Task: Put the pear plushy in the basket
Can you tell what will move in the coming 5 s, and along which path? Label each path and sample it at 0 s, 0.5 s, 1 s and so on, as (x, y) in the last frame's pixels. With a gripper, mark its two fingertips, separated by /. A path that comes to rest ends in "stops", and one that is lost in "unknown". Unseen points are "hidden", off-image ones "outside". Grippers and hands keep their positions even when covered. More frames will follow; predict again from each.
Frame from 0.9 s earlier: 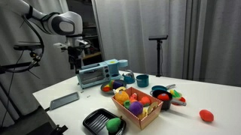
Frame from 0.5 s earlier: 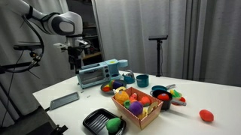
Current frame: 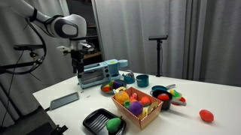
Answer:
green pear plushy: (113, 125) (113, 125) (113, 125) (113, 125) (113, 125) (113, 125) (111, 127) (110, 127) (112, 117) (114, 105) (117, 92)
gripper: (80, 78)/(75, 73) (94, 88)/(89, 84) (99, 102)/(97, 97) (99, 103)/(97, 97) (108, 106)/(106, 100) (117, 124)/(114, 117) (117, 130)/(115, 123) (118, 128)/(116, 124) (119, 127)/(118, 125) (118, 110)/(118, 109) (121, 92)/(120, 91)

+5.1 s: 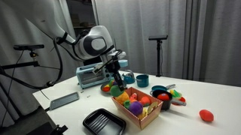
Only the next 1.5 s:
green pear plushy: (117, 90) (131, 88) (135, 91) (137, 94)
gripper: (122, 91)/(122, 89) (137, 87)/(137, 86) (141, 89)/(139, 85) (141, 83)/(138, 77)

